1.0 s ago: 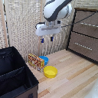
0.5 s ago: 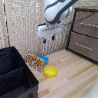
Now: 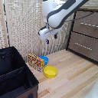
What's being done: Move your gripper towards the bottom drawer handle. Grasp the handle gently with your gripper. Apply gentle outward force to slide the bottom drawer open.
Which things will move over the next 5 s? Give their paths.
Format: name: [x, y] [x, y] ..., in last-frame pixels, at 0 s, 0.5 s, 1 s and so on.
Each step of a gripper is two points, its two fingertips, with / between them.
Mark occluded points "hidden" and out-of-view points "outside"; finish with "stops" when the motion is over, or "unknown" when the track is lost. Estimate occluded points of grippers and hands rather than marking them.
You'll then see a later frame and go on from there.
gripper: [56, 38]/[49, 42] [57, 38]/[51, 44] [60, 39]/[55, 45] [61, 41]/[56, 48] [65, 41]/[60, 48] [70, 43]/[66, 49] [70, 43]/[67, 50] [75, 45]/[71, 52] [82, 43]/[78, 50] [86, 42]/[83, 49] [87, 44]/[83, 50]

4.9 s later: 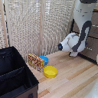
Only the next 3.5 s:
brown fabric drawer: [85, 46] [84, 47] [83, 47] [82, 48] [81, 49] [81, 50] [80, 50] [78, 51]
gripper: [87, 44]/[83, 50] [85, 46]/[84, 49] [81, 48]/[81, 49] [77, 49]/[77, 50] [74, 51]/[73, 52] [72, 51]/[72, 52] [71, 52]/[71, 53] [66, 55]/[66, 56]

